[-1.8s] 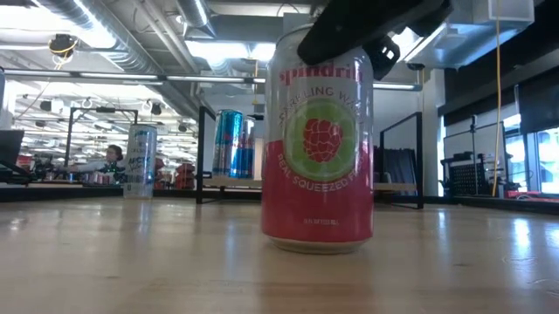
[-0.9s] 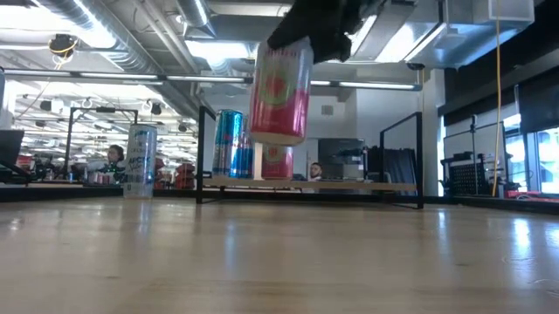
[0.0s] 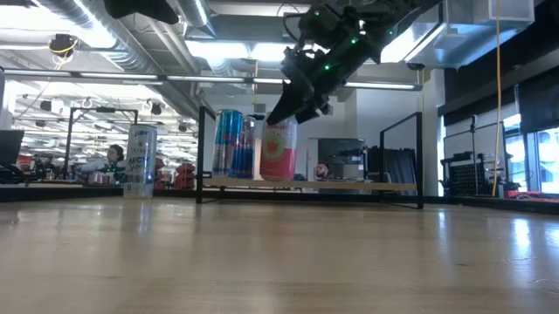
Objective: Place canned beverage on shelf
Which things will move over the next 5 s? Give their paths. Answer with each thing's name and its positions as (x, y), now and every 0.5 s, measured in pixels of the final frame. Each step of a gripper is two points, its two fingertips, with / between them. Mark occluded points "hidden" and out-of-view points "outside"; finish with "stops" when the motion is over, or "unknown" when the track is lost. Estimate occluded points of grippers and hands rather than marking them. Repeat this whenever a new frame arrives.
white Celsius can: (0, 134) (0, 134) (0, 134) (0, 134) (0, 134) (0, 134) (0, 133) (0, 134) (0, 134) (0, 134) (1, 105)
robot's left gripper: (176, 21)/outside (175, 21)/outside (166, 11)/outside outside outside outside outside outside outside outside outside
robot's right gripper: (271, 121)/(281, 126) (267, 126)/(281, 130) (261, 97)/(277, 105) outside/(247, 22) outside/(239, 6) outside/(231, 16) outside/(233, 20) outside/(233, 21) outside/(234, 22) outside/(234, 22) outside/(265, 12)

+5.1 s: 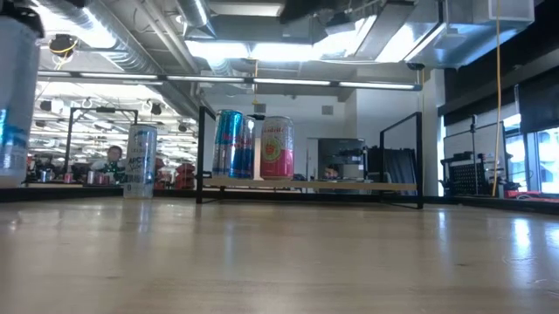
white Celsius can: (2, 98) (121, 80) (200, 90) (203, 107) (207, 123) (201, 131) (190, 132) (190, 132) (196, 123) (297, 51) (325, 70)
robot's left gripper: outside (118, 55)/(114, 29) (190, 58)/(197, 30) (209, 73)/(223, 49) (210, 81)/(223, 58) (213, 77)/(227, 48) outside outside outside outside outside
robot's right gripper: outside/(281, 25) (353, 15)/(325, 47) (392, 19)/(367, 63) (340, 14)/(324, 65) (320, 38)/(312, 81) (318, 37)/(311, 80) (243, 44)/(256, 88) (158, 81)/(198, 113) (157, 79)/(184, 99) (260, 17)/(274, 34) (302, 58)/(310, 68)

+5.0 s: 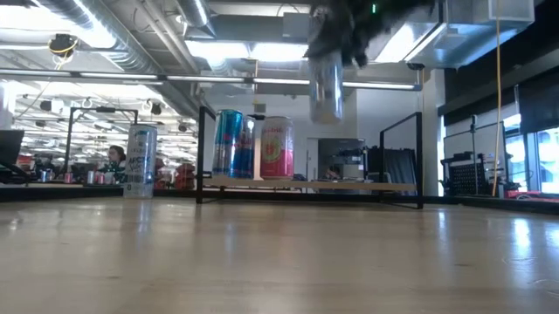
white Celsius can: (325, 70) (340, 117) (325, 142) stops
white Celsius can: (140, 161) (140, 161) (140, 161) (140, 161) (140, 161) (140, 161) (140, 161) (140, 161) (141, 161) (141, 156) (141, 126)
robot's left gripper: outside (171, 9)/outside (179, 13)/outside (184, 11)/outside outside outside (150, 76)/(174, 73) (138, 109)/(164, 111) (131, 140)/(158, 140) (134, 136)/(151, 135) (129, 104)/(146, 99)
robot's right gripper: (302, 58)/(310, 68) (319, 100)/(326, 108) (305, 125)/(313, 130) (300, 127)/(311, 133) (304, 94)/(316, 105) (299, 30)/(309, 50) (327, 64)/(334, 72) (340, 76)/(348, 83) (342, 77)/(349, 84) (340, 76)/(347, 83) (329, 62)/(333, 73)

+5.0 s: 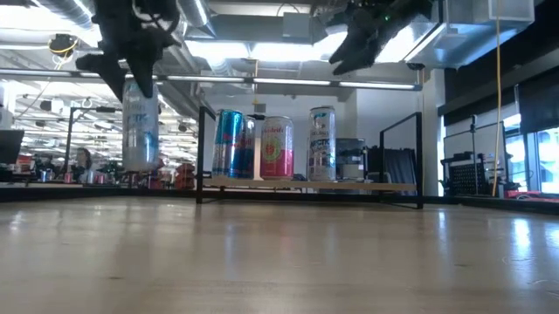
white Celsius can: (141, 126) (188, 121) (228, 131) (229, 149) (229, 149) (229, 149) (245, 135) (287, 101) (313, 125) (320, 137) (321, 139)
robot's left gripper: (129, 104)/(146, 99) (178, 88)/(191, 73) (215, 108)/(228, 99) (215, 124)/(235, 110) (196, 78)/(211, 52) (177, 34)/(189, 4) (179, 34)/(190, 4) (180, 33)/(190, 3) (181, 32)/(190, 3) (183, 32)/(192, 2) (186, 30)/(196, 0)
robot's right gripper: (329, 62)/(333, 73) (309, 44)/(308, 65) (301, 73)/(301, 94) (301, 75)/(302, 95) (279, 57)/(281, 83) (223, 88)/(237, 105) (216, 104)/(228, 115) (268, 56)/(272, 69) (305, 93)/(307, 100) (310, 108)/(313, 113) (310, 108)/(316, 115)

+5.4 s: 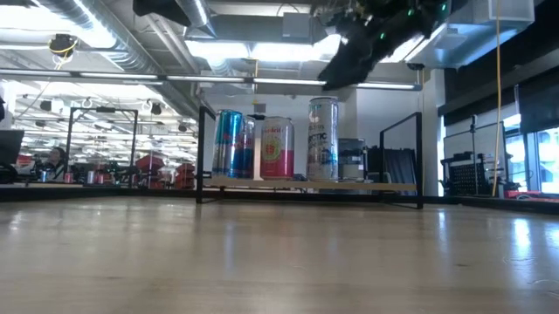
red Coca-Cola can: hidden hidden hidden hidden hidden hidden hidden hidden hidden (0, 70) (76, 140)
robot's left gripper: (191, 26)/outside (172, 6)/outside outside outside outside outside outside outside outside outside (71, 119)/(79, 100)
robot's right gripper: (317, 79)/(322, 90) (334, 17)/(334, 40) (355, 14)/(351, 43) outside/(372, 2) outside outside outside outside outside outside/(401, 27) (437, 25)/(402, 67)

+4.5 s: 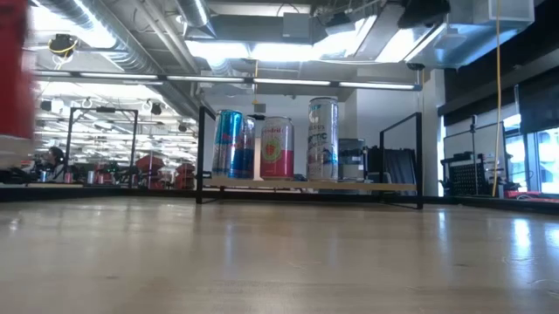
red Coca-Cola can: (0, 70) (76, 140) (137, 145) (139, 145) (139, 145) (140, 145) (147, 144) (240, 60) (323, 44) (364, 86) (365, 121)
robot's left gripper: outside (71, 119)/(79, 100) (110, 108)/(131, 71) (107, 65)/(120, 16) outside outside outside outside outside (100, 6)/outside (107, 11)/outside
robot's right gripper: outside/(401, 27) (437, 25)/(402, 67) (435, 27)/(401, 67) (419, 7)/(386, 55) outside/(263, 48) (116, 47)/(157, 87) (120, 107)/(155, 127) (209, 1)/(218, 30) (333, 2)/(329, 17) (357, 69)/(357, 78) (356, 107)/(358, 114)

